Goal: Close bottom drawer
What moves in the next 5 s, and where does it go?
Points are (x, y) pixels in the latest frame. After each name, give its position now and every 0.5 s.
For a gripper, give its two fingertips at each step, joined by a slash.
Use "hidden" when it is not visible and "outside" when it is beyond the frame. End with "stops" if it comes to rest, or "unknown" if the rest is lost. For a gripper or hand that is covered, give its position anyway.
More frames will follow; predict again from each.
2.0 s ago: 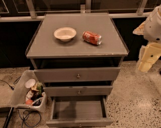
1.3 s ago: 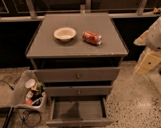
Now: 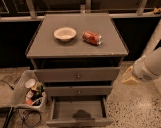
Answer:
robot gripper: (122, 78)/(121, 82) (118, 81)/(118, 85) (109, 89)/(109, 92) (105, 93)/(105, 96) (103, 96)/(104, 98) (102, 98)/(102, 100) (100, 101)/(100, 104) (98, 109)/(98, 112) (97, 115)/(98, 118) (100, 116)/(100, 118) (99, 118)/(99, 120)

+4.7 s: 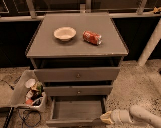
robot gripper: (100, 117)/(101, 119) (99, 118)/(99, 120) (97, 120)/(97, 121) (95, 122)/(96, 124) (95, 122)/(96, 124) stops

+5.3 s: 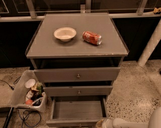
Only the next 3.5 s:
gray drawer with metal knob: (79, 111) (79, 107) (79, 104) (79, 101) (79, 100) (79, 98) (79, 98) (79, 93)
robot gripper: (96, 123)/(96, 126) (97, 118)/(95, 127) (95, 115)/(93, 124) (92, 114)/(91, 118) (92, 112)/(91, 115) (92, 110)/(91, 112) (92, 108)/(90, 114) (96, 101)/(91, 120)

